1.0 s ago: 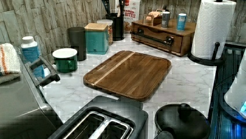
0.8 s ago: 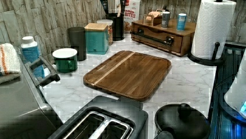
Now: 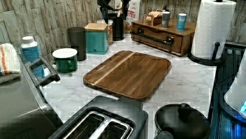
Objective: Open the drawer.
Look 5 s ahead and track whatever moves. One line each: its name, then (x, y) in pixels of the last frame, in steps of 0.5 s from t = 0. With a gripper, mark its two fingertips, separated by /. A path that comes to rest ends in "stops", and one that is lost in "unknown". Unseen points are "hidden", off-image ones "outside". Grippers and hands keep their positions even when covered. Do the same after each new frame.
black robot gripper: (107, 23)/(125, 21) (120, 23)/(135, 22) (130, 22)/(145, 20) (135, 30)/(148, 26) (135, 31)/(148, 27) (133, 31)/(145, 26) (132, 31)/(144, 27) (141, 38)/(153, 32) (141, 42)/(154, 36) (142, 47)/(155, 40) (140, 47)/(152, 41)

